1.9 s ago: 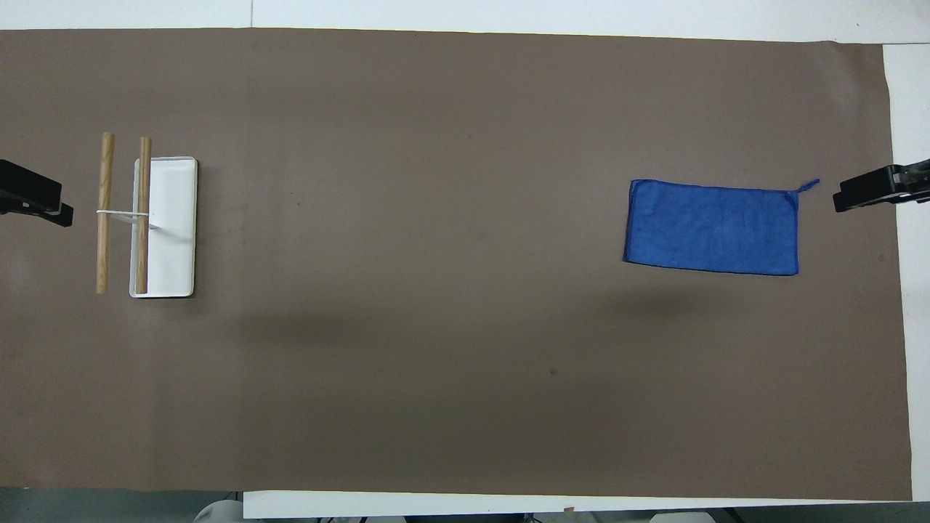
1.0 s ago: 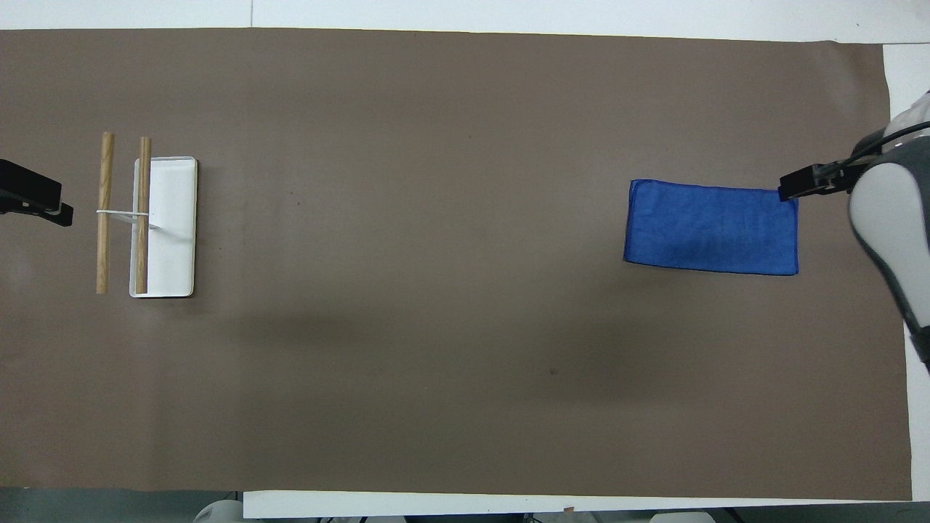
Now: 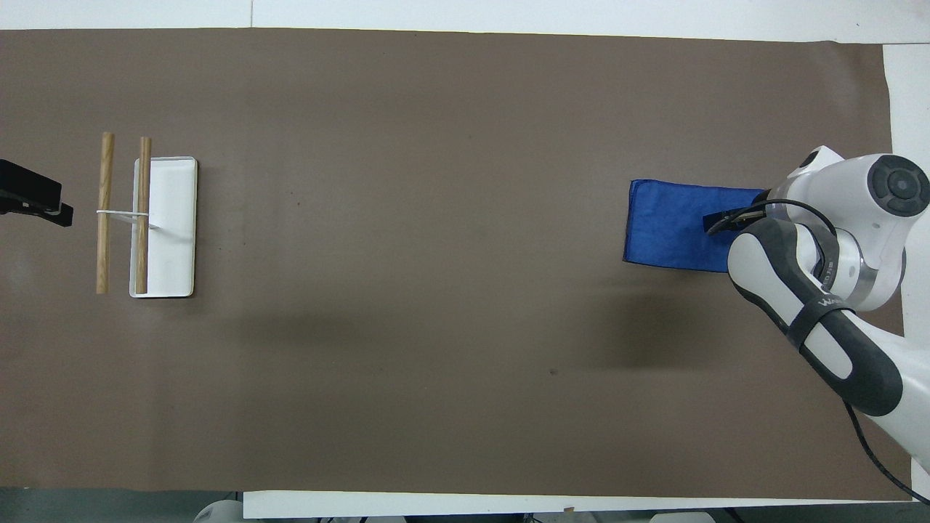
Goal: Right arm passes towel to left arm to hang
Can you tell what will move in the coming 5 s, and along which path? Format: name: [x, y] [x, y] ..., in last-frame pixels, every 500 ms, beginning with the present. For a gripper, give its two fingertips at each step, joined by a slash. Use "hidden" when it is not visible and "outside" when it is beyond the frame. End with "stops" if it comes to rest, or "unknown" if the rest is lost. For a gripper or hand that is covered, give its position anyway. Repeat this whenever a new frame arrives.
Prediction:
blue towel: [712, 227] [716, 227] [688, 239] [605, 260] [464, 247] [334, 232] [326, 229] stops
robot's left gripper: [61, 216]/outside [61, 216]/outside [61, 216]/outside [61, 216]/outside [71, 215]/outside [197, 223]/[156, 285] [225, 194]/[230, 266] [262, 182]/[275, 250] [281, 182]/[294, 238] [302, 192]/[310, 221] [306, 205]/[307, 207]
robot's right gripper: [754, 219]/[706, 225] [737, 219]/[721, 222] [731, 230]/[727, 230] [613, 245]/[608, 243] [471, 222]/[468, 217] [351, 206]/[349, 199] stops

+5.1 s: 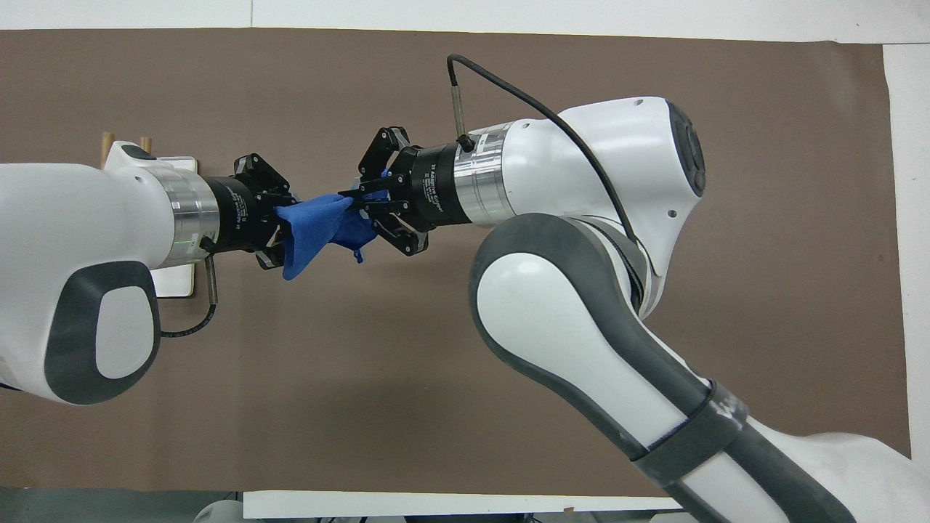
blue towel: [324, 228] [318, 231] [278, 205] [213, 206] [148, 199] [117, 186] [109, 186] [100, 186] [102, 194] [121, 199] [127, 200]
robot's left gripper: [306, 205]/[307, 207] [306, 205]/[307, 207] [278, 194]/[279, 196] [177, 189]/[177, 190] [98, 176]/[99, 178] [51, 155]/[52, 157] [35, 157]/[35, 159] [20, 149]/[20, 151] [10, 167]/[9, 170] [43, 190]/[43, 194] [47, 191]/[47, 213]
robot's right gripper: [346, 204]/[344, 197] [351, 214]/[347, 200] [429, 232]/[386, 183] [644, 218]/[578, 211] [863, 210]/[795, 213] [893, 197]/[813, 197] [883, 197]/[802, 197] [886, 196]/[805, 196] [886, 196]/[805, 195] [887, 196]/[805, 195] [893, 191]/[811, 191]

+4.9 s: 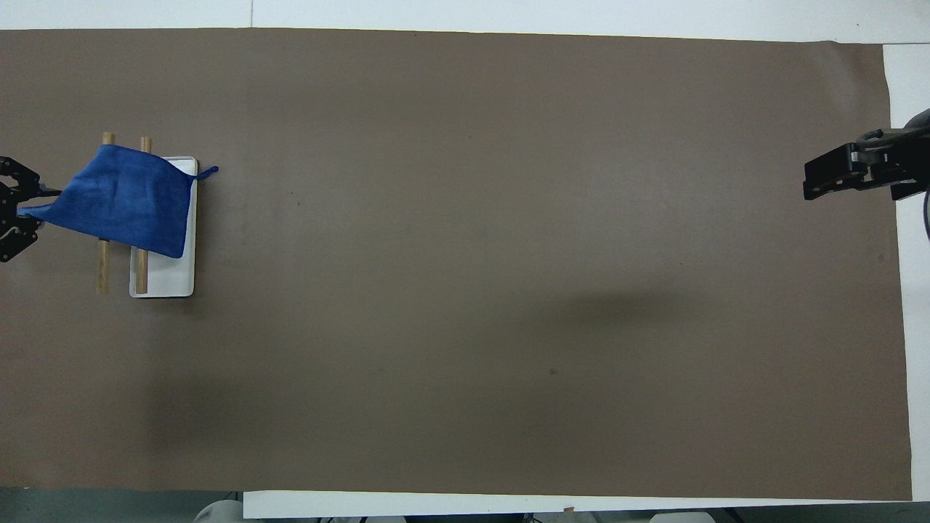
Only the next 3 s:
robot's left gripper: [47, 194]/[47, 208] [24, 170]/[20, 231] outside [7, 213]/outside [21, 231]/outside [55, 226]/outside unknown

